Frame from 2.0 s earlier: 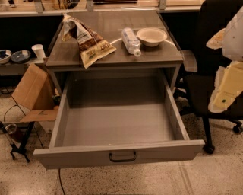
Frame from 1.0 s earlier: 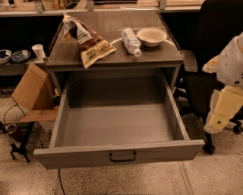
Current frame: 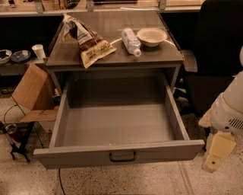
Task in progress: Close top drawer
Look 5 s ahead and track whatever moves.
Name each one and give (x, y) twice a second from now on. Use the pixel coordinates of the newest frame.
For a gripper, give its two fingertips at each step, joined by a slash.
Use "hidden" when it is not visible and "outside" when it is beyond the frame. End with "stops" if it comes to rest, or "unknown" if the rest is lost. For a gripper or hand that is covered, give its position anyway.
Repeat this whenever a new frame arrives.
robot gripper: (200, 123)/(207, 169) (192, 132)/(196, 169) (184, 142)/(185, 168) (180, 145)/(178, 163) (184, 137)/(181, 151) (183, 133)/(180, 146) (191, 133)/(188, 145) (193, 136)/(190, 151) (188, 141)/(185, 157) (184, 144)/(181, 160) (183, 142)/(180, 158)

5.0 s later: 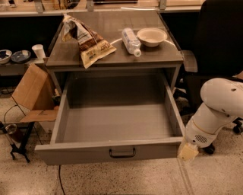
grey top drawer: (119, 118) (119, 115) (119, 110) (120, 104) (119, 99) (118, 95) (117, 86) (118, 83) (117, 82) (117, 84) (117, 86)
robot gripper: (183, 142)/(180, 158) (179, 138)/(176, 154) (172, 131)/(168, 146) (162, 122)/(159, 138) (152, 116)/(151, 135) (142, 109)/(143, 131) (134, 93)/(136, 126) (129, 86)/(129, 117) (125, 88)/(124, 105) (125, 90)/(124, 99) (125, 94)/(124, 98)

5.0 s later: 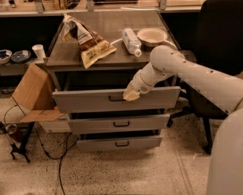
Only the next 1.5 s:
robot gripper: (125, 94)/(124, 98) (125, 94)/(125, 98) (126, 94)/(126, 98) (130, 95)/(129, 104)

